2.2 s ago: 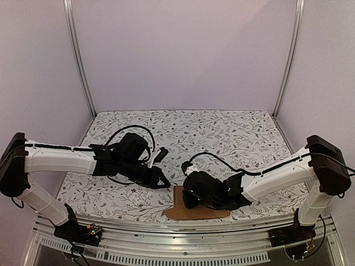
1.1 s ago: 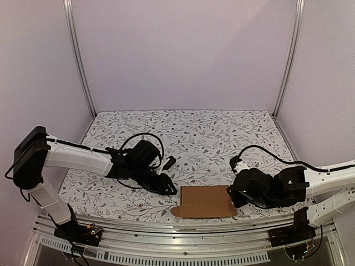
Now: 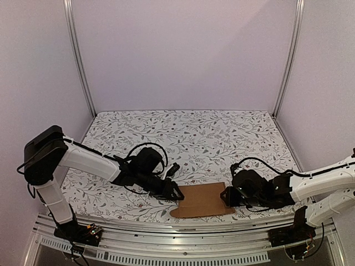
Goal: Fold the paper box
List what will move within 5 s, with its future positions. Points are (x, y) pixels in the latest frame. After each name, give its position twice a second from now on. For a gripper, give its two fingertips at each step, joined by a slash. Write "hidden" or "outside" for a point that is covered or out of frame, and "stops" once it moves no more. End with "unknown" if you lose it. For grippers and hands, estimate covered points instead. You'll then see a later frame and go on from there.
brown cardboard box: (202, 201) (190, 193) (174, 190) (168, 191) (168, 192) (168, 191) (168, 190) (169, 189) (169, 185) (166, 180) (164, 182)
robot's left gripper: (178, 198)/(183, 198) (169, 190)/(172, 189) (150, 178)/(156, 177) (139, 180)/(149, 177) (136, 191)/(147, 185) (141, 192)/(150, 183) (147, 193)/(153, 184) (149, 190)/(152, 183) (149, 186)/(152, 179) (146, 181)/(148, 173) (146, 188)/(146, 178)
robot's right gripper: (221, 196)/(226, 196) (212, 190)/(215, 190) (195, 182)/(197, 182) (190, 181)/(190, 181) (190, 180)/(190, 180) (191, 180)/(191, 180) (192, 180)/(192, 180) (192, 180)/(192, 180) (194, 176)/(202, 175) (187, 181)/(197, 166) (189, 204)/(189, 172)

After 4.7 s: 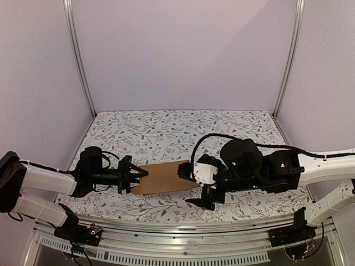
brown cardboard box: (165, 179) (163, 186) (161, 189) (159, 192) (158, 195) (156, 198) (155, 201) (154, 202) (155, 200) (162, 197) (167, 198)
robot's left gripper: (146, 183)/(147, 173) (145, 191)/(145, 180) (141, 192)/(140, 182) (140, 194)/(139, 184) (139, 196)/(138, 186) (138, 199)/(137, 190) (136, 200)/(136, 190) (135, 200)/(134, 191) (136, 202)/(135, 188) (132, 180)/(137, 166) (117, 156)/(128, 150)
robot's right gripper: (186, 201)/(191, 170) (195, 207)/(192, 178) (199, 205)/(202, 175) (193, 205)/(197, 175) (191, 210)/(193, 181) (191, 213)/(191, 185) (190, 215)/(190, 188) (183, 210)/(183, 194) (183, 209)/(183, 195) (189, 208)/(190, 193) (194, 197)/(199, 183)

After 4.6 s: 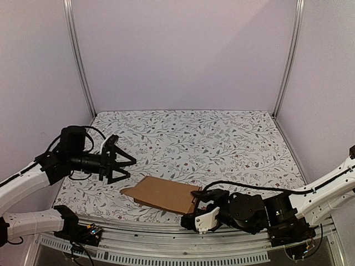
brown cardboard box: (164, 196) (167, 199) (171, 201) (176, 202) (177, 201) (177, 200) (176, 197) (175, 195) (173, 196) (169, 198) (167, 199)
robot's left gripper: (130, 175)/(136, 161) (117, 156)/(128, 150) (130, 165)/(137, 165) (135, 176)/(140, 178) (137, 176)/(141, 180) (141, 178)/(143, 180) (145, 177)/(145, 178) (146, 179)/(146, 179) (143, 182)/(143, 182) (142, 183)/(142, 183) (139, 186)/(140, 186)
robot's right gripper: (190, 208)/(192, 193) (194, 197)/(199, 183) (193, 213)/(195, 202) (201, 215)/(201, 205) (204, 214)/(203, 203) (204, 214)/(203, 203) (200, 212)/(200, 201) (197, 210)/(200, 198) (193, 209)/(198, 198) (187, 210)/(193, 200) (185, 212)/(191, 202)

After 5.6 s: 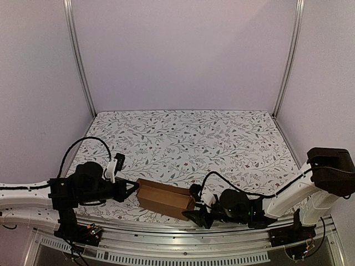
robot's left gripper: (139, 186)/(139, 186) (138, 190)/(139, 190) (140, 194)/(140, 194) (140, 197)/(140, 197) (139, 196)/(140, 196) (140, 195)/(141, 195) (145, 196)/(145, 196) stops
robot's right gripper: (183, 211)/(190, 202) (184, 211)/(191, 202) (185, 212)/(193, 203) (189, 206)/(201, 196) (193, 202)/(210, 186) (211, 200)/(228, 185) (203, 197)/(211, 190) (203, 196)/(206, 194) (201, 195)/(201, 195) (198, 194)/(198, 194) (196, 191)/(196, 191)

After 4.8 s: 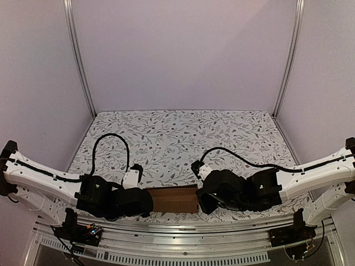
robot's right gripper: (197, 193)/(197, 193) (198, 190)/(198, 190) (193, 191)/(201, 186) (199, 192)/(206, 188) (201, 192)/(204, 190) (201, 189)/(201, 189) (199, 188)/(199, 188) (197, 184)/(197, 184) (196, 182)/(196, 182) (194, 188)/(194, 188) (195, 189)/(195, 189)

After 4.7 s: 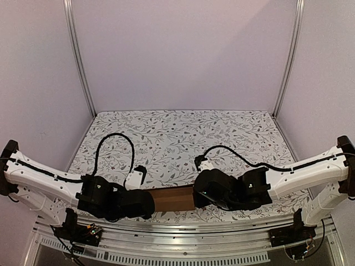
brown cardboard box: (168, 198) (169, 199) (171, 199) (173, 197) (174, 195) (175, 195) (177, 195) (179, 195) (180, 197) (182, 198) (183, 199)
robot's left gripper: (142, 196)/(148, 198) (144, 196)/(146, 197) (145, 195)/(145, 196) (146, 195)/(147, 195) (148, 194)/(149, 194) (149, 194)/(150, 194) (152, 193)/(152, 193) (154, 193)/(154, 193) stops
robot's right gripper: (194, 189)/(194, 189) (196, 190)/(196, 190) (196, 190)/(196, 190) (198, 187)/(198, 187) (199, 183)/(199, 183) (199, 182)/(199, 182) (202, 184)/(202, 184) (205, 184)/(205, 184) (207, 187)/(207, 187) (207, 193)/(207, 193) (202, 197)/(207, 196)

